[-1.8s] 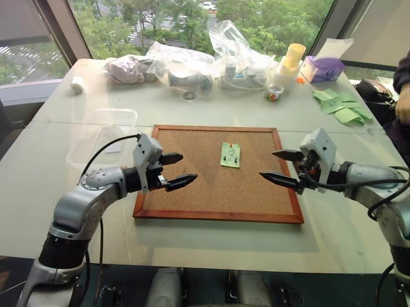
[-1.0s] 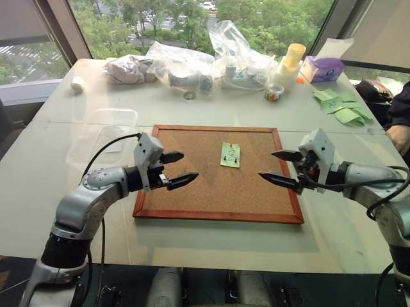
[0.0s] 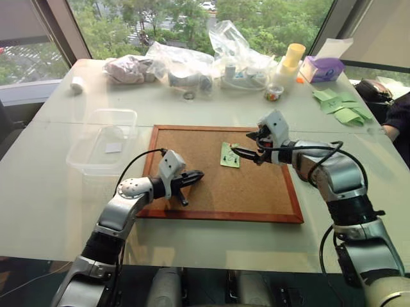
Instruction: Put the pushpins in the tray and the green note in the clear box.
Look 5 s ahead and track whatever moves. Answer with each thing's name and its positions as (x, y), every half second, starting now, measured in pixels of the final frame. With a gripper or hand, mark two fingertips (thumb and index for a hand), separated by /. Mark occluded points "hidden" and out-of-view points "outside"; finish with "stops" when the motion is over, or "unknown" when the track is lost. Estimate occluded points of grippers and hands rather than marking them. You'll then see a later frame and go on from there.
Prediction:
orange pushpin: (231, 145) (227, 145) (225, 146) (244, 132) (282, 147) (307, 161) hidden hidden hidden hidden hidden
dark blue pushpin: (236, 161) (232, 161) (230, 161) (231, 161) (232, 161) (232, 161) (232, 161) (232, 161) (231, 161) (231, 157) (261, 155)
right gripper: (245, 135)/(231, 148) (233, 139)/(218, 151) (225, 145)/(224, 146) (243, 129)/(242, 131) (282, 144)/(280, 146) (309, 157)/(302, 161) (301, 155)/(285, 160) (254, 155)/(242, 163) (233, 157)/(225, 163) (232, 154)/(228, 157) (261, 153)/(259, 155)
human hand: (383, 131)/(390, 141) (376, 124)/(382, 135) (366, 116)/(373, 125) (371, 119)/(378, 129) (375, 122)/(383, 133) (377, 123)/(385, 134) (375, 121)/(384, 132) outside (375, 122)/(386, 135) outside outside

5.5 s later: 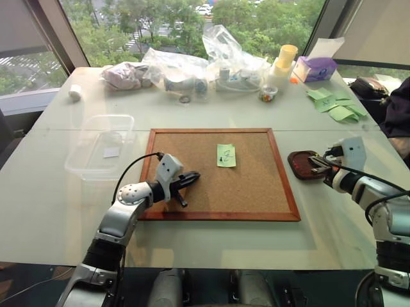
dark blue pushpin: (309, 159) (308, 165) (306, 167) (306, 168) hidden hidden hidden hidden (309, 171) stops
black pushpin: (221, 159) (221, 159) (221, 159) (221, 156) (221, 149) (221, 152) (222, 159) (223, 161) (273, 149) (308, 148) (310, 159)
green paper note: (226, 155) (226, 155) (226, 155) (227, 153) (228, 145) (229, 147) (230, 154) (231, 156) (227, 157) (222, 158) (217, 157)
left gripper: (199, 173)/(201, 175) (199, 173)/(200, 175) (199, 173)/(200, 175) (198, 173)/(200, 175) (198, 173)/(199, 175) (200, 160)/(207, 164) (213, 145)/(222, 147) (225, 146)/(229, 147) (222, 149)/(225, 151) (217, 149)/(220, 151) (213, 149)/(216, 150)
right gripper: (310, 156)/(307, 158) (280, 156)/(272, 162) (242, 151)/(227, 162) (224, 149)/(210, 161) (222, 146)/(216, 151) (220, 150)/(218, 153) (221, 157)/(218, 160) (222, 159)/(220, 161) (273, 147)/(270, 149) (308, 137)/(300, 140) (312, 133)/(293, 139)
human hand: (393, 143)/(404, 157) (390, 140)/(401, 154) (387, 136)/(398, 151) (385, 134)/(397, 149) (385, 134)/(396, 149) (386, 134)/(397, 149) (388, 135)/(398, 150) (388, 135)/(398, 150) (392, 138)/(402, 153) stops

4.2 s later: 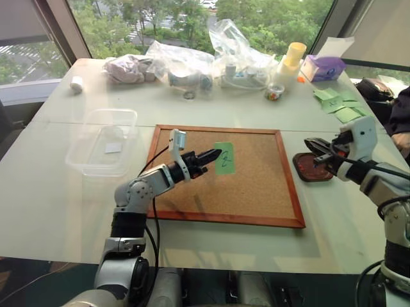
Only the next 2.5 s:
black pushpin: (306, 141) (309, 153) (311, 164) (314, 169) hidden hidden
green paper note: (224, 158) (220, 157) (216, 157) (191, 152) (143, 150) (104, 148)
left gripper: (219, 150)/(222, 151) (215, 149)/(218, 150) (212, 149)/(214, 150) (186, 140)/(192, 139) (136, 128)/(151, 125) (103, 113)/(127, 110)
right gripper: (306, 139)/(304, 141) (310, 135)/(297, 140) (313, 132)/(291, 139) (291, 131)/(269, 144) (267, 137)/(249, 153) (255, 143)/(240, 162)

